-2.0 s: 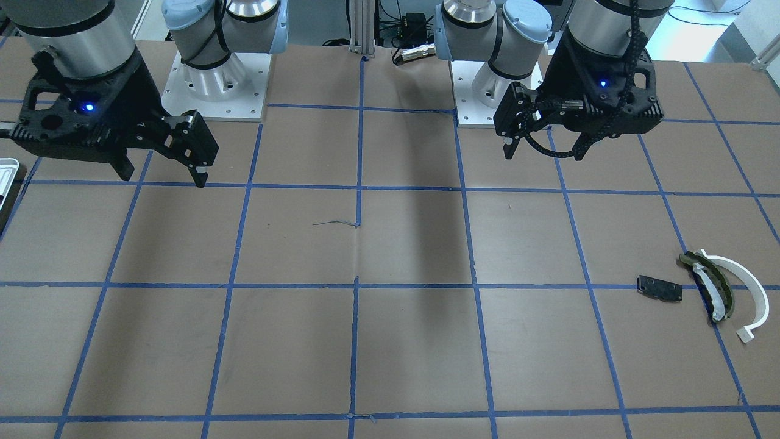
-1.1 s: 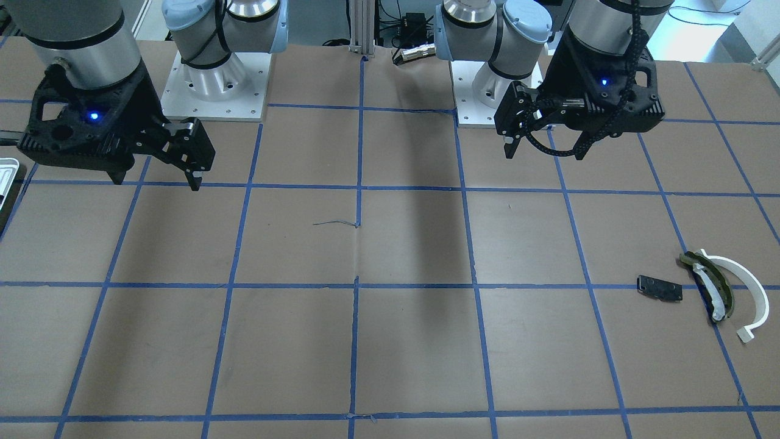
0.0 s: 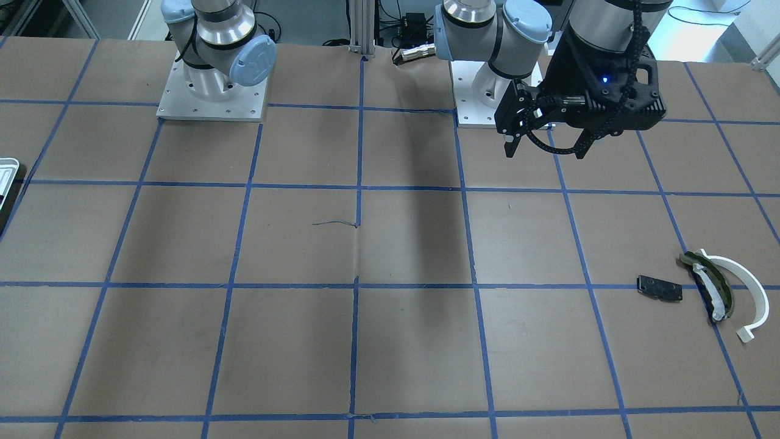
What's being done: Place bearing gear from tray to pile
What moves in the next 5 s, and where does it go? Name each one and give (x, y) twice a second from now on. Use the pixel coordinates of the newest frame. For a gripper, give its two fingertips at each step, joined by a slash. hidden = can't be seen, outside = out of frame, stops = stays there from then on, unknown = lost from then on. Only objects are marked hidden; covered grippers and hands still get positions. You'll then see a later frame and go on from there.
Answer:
robot's right gripper: outside outside outside (0, 179)/outside (2, 186)/outside outside outside (2, 197)/outside (132, 225)/(125, 228) (285, 254)/(278, 256) (364, 268)/(358, 269)

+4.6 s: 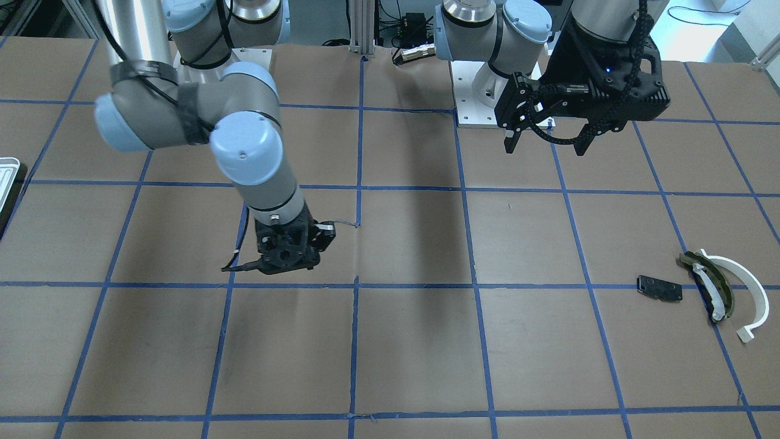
robot's left gripper: (574, 152)/(510, 150) (567, 156)/(505, 153) (553, 203)/(496, 199) (498, 246)/(447, 245) (419, 277)/(373, 279) (402, 286)/(359, 289) (399, 284)/(362, 287) (395, 283)/(369, 285) (389, 286)/(376, 287) (400, 288)/(389, 289) (509, 272)/(498, 273)
robot's right gripper: (315, 259)/(308, 261) (371, 270)/(364, 271) (351, 275)/(318, 280) (196, 262)/(140, 271) (31, 234)/outside outside outside outside outside outside outside

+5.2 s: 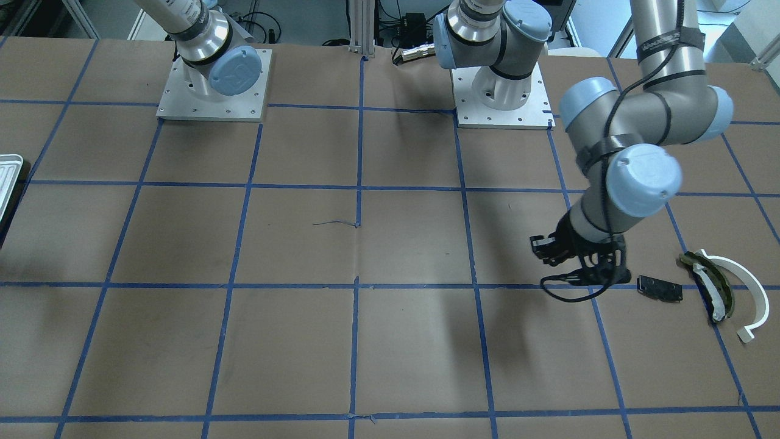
robot's left gripper: (553, 260)/(542, 261) (611, 237)/(600, 237) (621, 236)/(610, 236) (634, 237)/(607, 238) (647, 238)/(606, 243) (581, 247)/(538, 251) (479, 249)/(437, 259) (381, 243)/(340, 258) (340, 248)/(303, 265) (331, 244)/(297, 259) (326, 247)/(303, 257)
robot's right gripper: outside (28, 234)/(12, 239) (225, 249)/(210, 251) (339, 264)/(326, 265) (360, 269)/(346, 269) (311, 251)/(262, 251) (217, 177)/(155, 176) (198, 156)/(132, 153) (198, 174)/(135, 161) (211, 174)/(149, 160) (212, 173)/(149, 160)

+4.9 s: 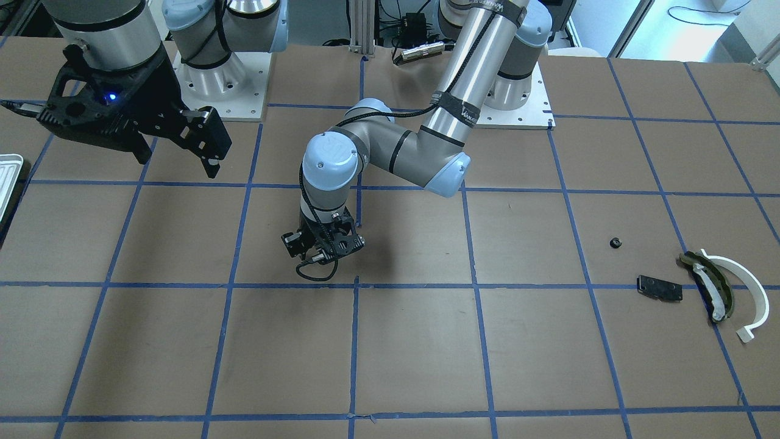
robot's left gripper: (327, 246)/(301, 257) (320, 249)/(310, 253) (357, 247)/(351, 250) (508, 247)/(502, 249) (596, 247)/(590, 247) (598, 248)/(593, 248) (605, 245)/(599, 245) (619, 244)/(595, 246) (635, 244)/(596, 247) (616, 238)/(572, 246) (562, 214)/(512, 223)

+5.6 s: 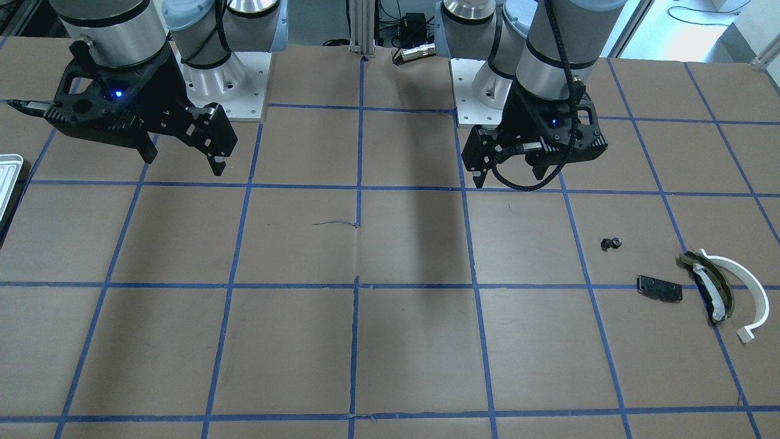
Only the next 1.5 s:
robot's left gripper: (534, 178)/(480, 185) (540, 159)/(483, 165) (544, 156)/(485, 159) (544, 154)/(486, 157)

